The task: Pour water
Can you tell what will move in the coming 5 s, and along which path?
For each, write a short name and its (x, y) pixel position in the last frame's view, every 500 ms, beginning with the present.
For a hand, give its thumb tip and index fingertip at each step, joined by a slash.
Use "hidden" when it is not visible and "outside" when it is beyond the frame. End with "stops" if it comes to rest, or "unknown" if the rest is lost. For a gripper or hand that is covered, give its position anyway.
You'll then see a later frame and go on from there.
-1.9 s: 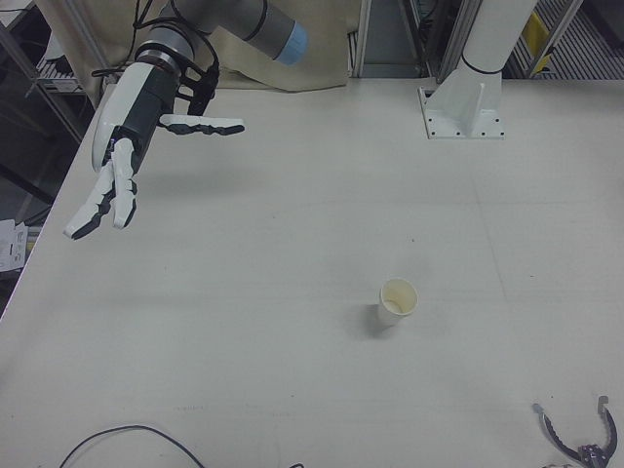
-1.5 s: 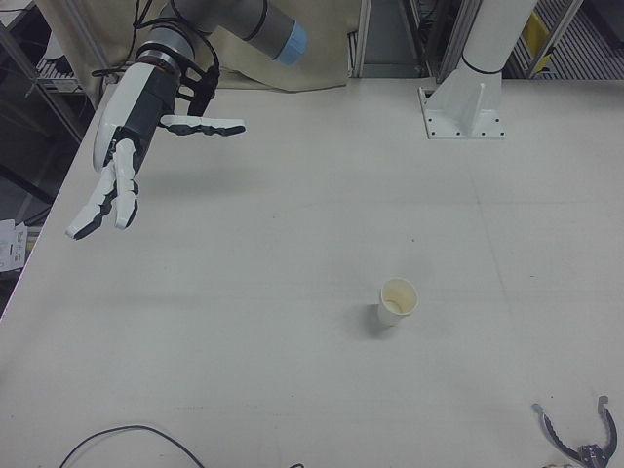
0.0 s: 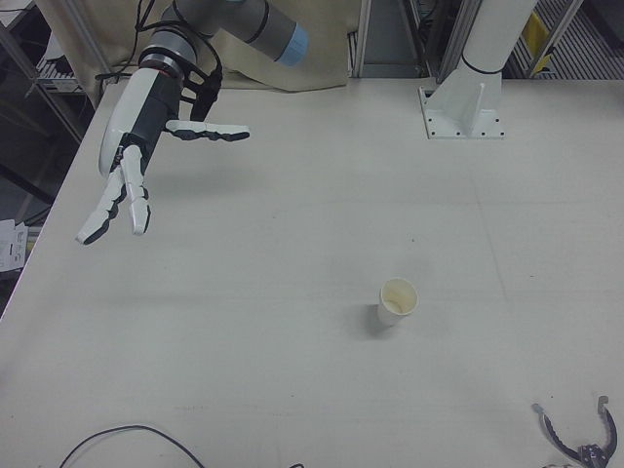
left robot hand: (249, 134)/(138, 234) (254, 136)/(148, 237) (254, 137)/(151, 239) (254, 137)/(152, 239) (255, 138)/(155, 241) (258, 139)/(159, 242) (270, 151)/(178, 253) (302, 186)/(229, 282) (335, 220)/(280, 311) (357, 247)/(312, 332) (370, 264)/(330, 344)

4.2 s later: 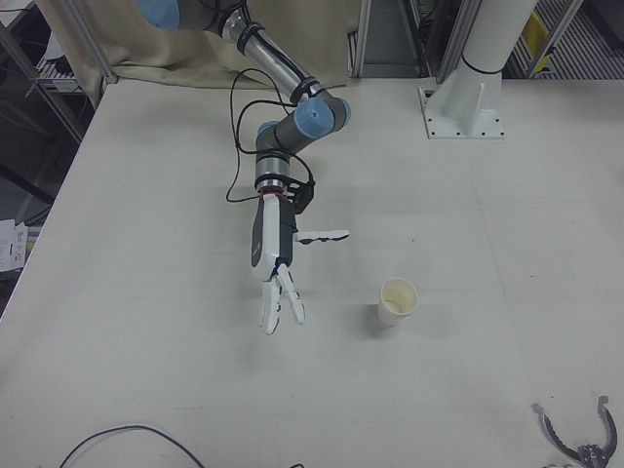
white paper cup: (397, 301) (397, 301) (397, 301) (397, 301) (399, 301) (404, 300) (410, 297) (418, 289) (428, 279) (440, 260) (474, 197)
left robot hand: (348, 234)/(300, 323) (362, 256)/(320, 339) (375, 263)/(338, 342) (388, 264)/(354, 341) (402, 272)/(370, 348) (417, 274)/(391, 344) (431, 273)/(413, 336) (441, 267)/(426, 324) (447, 256)/(433, 310) (456, 240)/(445, 290) (481, 183)/(491, 229)

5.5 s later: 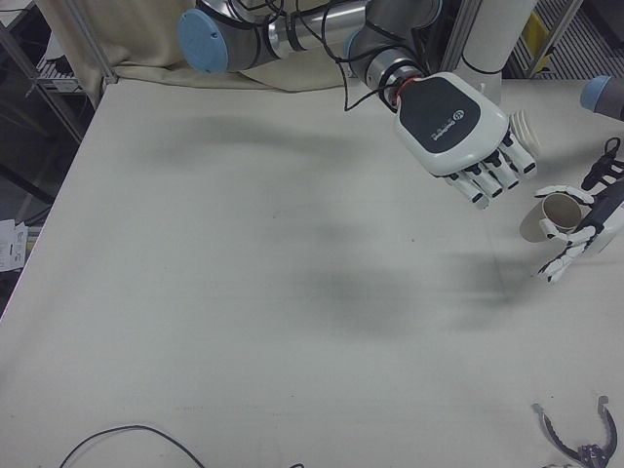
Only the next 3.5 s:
white paper cup: (505, 139) (509, 157) (510, 173) (499, 177) (447, 178) (419, 182) (407, 186) (398, 190)
brownish paper cup: (551, 217) (535, 209) (525, 203) (546, 209) hidden hidden hidden hidden
left robot hand: (503, 131)/(532, 174) (512, 148)/(545, 185) (517, 163)/(551, 197) (503, 167)/(528, 207) (450, 158)/(456, 216) (423, 157)/(422, 219) (412, 162)/(410, 221) (403, 166)/(400, 222)
right robot hand: (536, 194)/(543, 222) (522, 187)/(529, 216) (513, 182)/(520, 212) (529, 185)/(537, 212) outside outside outside outside

